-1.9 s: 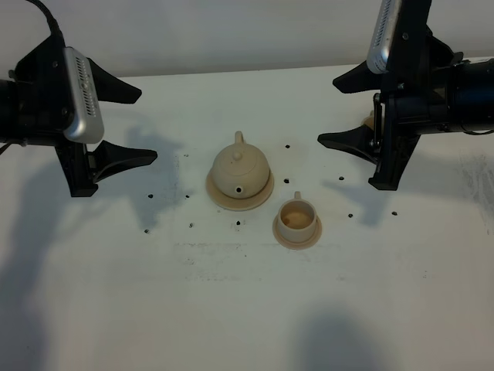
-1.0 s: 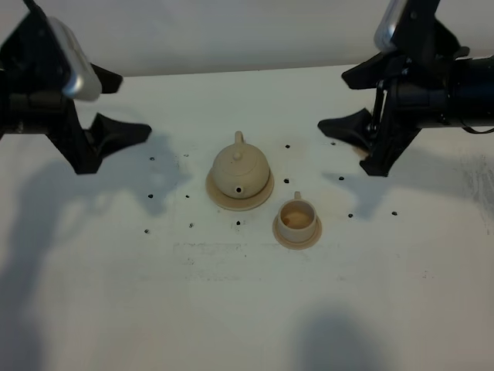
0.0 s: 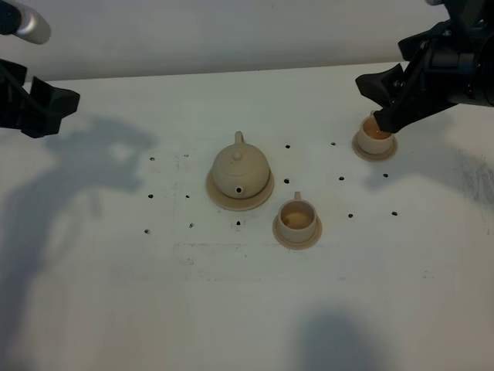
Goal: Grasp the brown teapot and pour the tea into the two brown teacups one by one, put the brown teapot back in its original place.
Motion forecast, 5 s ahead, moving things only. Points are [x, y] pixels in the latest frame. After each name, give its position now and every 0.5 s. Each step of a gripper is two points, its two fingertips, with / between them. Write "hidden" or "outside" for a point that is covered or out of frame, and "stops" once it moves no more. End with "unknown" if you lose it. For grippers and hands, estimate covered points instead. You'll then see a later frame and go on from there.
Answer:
left gripper: [27, 71]/[79, 97] [11, 76]/[66, 90] [22, 71]/[73, 78] [46, 84]/[89, 83] [70, 97]/[105, 87] [90, 106]/[118, 92] [105, 100]/[133, 86] [125, 95]/[152, 82] [148, 93]/[175, 80] [174, 91]/[201, 78] [201, 72]/[229, 62]
right gripper: [398, 44]/[356, 81] [473, 18]/[420, 48] outside outside outside outside outside outside outside outside outside

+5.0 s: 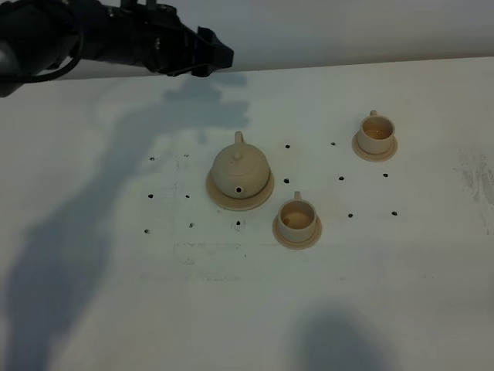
left gripper: [201, 72]/[229, 62] [220, 79]/[245, 71] [231, 102]/[253, 98] [234, 115]/[253, 112] [234, 125]/[252, 123] [231, 131]/[248, 130] [226, 134]/[243, 134] [221, 137]/[237, 138] [217, 137]/[233, 139] [213, 137]/[228, 139] [209, 138]/[224, 139]

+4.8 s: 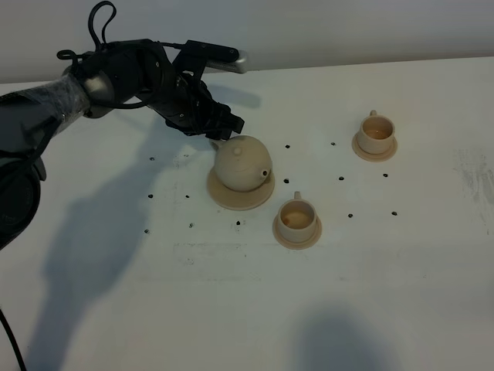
brown teapot: [242, 162] [241, 162] [240, 162] [241, 162] [241, 162] [240, 163] [240, 164] [240, 165] [241, 169] [242, 172] [243, 174]
left gripper: [210, 138]/[225, 139] [206, 138]/[222, 140] [203, 138]/[219, 141] [198, 132]/[214, 135] [197, 130]/[213, 134] [192, 136]/[212, 139] [186, 144]/[211, 145] [181, 152]/[211, 152] [181, 161]/[211, 161] [181, 172]/[210, 173] [181, 177]/[210, 180]

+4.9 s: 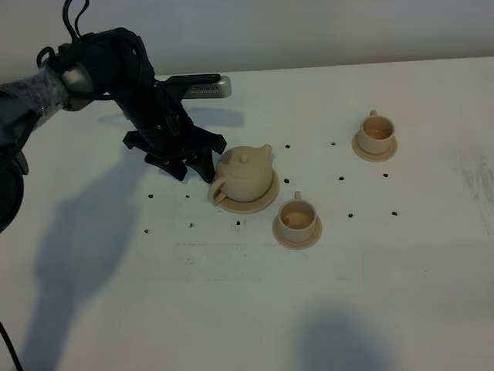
left gripper: [181, 179]/[210, 182] [182, 169]/[211, 175] [184, 159]/[212, 169] [188, 164]/[216, 178] [196, 185]/[218, 196] [205, 207]/[218, 210] [208, 207]/[221, 208] [211, 205]/[224, 206] [211, 202]/[225, 203] [209, 199]/[224, 201] [210, 194]/[222, 197]

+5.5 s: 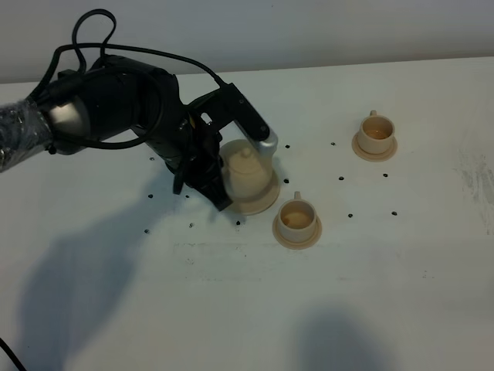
brown teapot: [243, 169] [235, 168] [240, 169] [244, 171] [247, 170] [249, 170] [250, 174] [254, 176] [260, 173] stops
left gripper: [211, 185]/[219, 189] [202, 174]/[208, 180] [205, 168]/[209, 175] [208, 162]/[209, 169] [211, 157]/[211, 165] [214, 153]/[213, 161] [217, 154]/[214, 162] [222, 154]/[219, 162] [228, 151]/[225, 159] stops

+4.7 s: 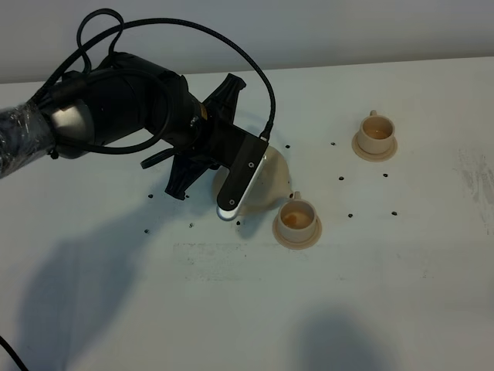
brown teapot: [259, 174] [261, 175] [260, 175] [263, 176] [265, 174] [267, 173] [271, 172] [271, 170] stops
left gripper: [229, 149]/[225, 156] [232, 150]/[228, 157] [234, 149]/[229, 155] [238, 148]/[232, 154] [240, 146]/[235, 152] [243, 144]/[238, 150] [247, 143]/[242, 149] [248, 141]/[242, 148] stops

